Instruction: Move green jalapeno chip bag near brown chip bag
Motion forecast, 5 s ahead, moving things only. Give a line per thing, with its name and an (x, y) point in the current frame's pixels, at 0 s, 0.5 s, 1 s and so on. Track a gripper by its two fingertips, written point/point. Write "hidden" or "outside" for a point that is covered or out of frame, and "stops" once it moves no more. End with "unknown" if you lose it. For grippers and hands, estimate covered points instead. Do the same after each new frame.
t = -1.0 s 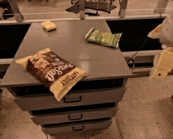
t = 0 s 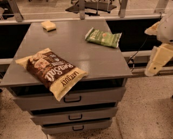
green jalapeno chip bag: (103, 38) (103, 38) (103, 38) (103, 38) (103, 38) (103, 38) (103, 38) (100, 37) (100, 36) (101, 34) (97, 34)
robot gripper: (148, 74)/(145, 32) (136, 63)/(137, 26) (124, 55)/(128, 21) (114, 50)/(120, 21) (109, 48)/(117, 24) (106, 47)/(115, 27) (104, 48)/(114, 30) (106, 42)/(110, 35) (108, 40)/(109, 37) (109, 36)/(110, 33) (106, 35)/(107, 33)

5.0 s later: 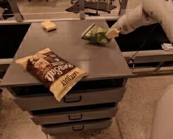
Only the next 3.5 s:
green jalapeno chip bag: (97, 34) (83, 38) (71, 43) (66, 47) (62, 49) (65, 49) (66, 49) (67, 50)
robot gripper: (106, 35)/(107, 33) (93, 38)/(94, 35) (82, 43)/(84, 38) (77, 47)/(78, 42) (74, 49)/(75, 44) (75, 56)/(76, 38) (84, 55)/(87, 30) (93, 51)/(98, 24)

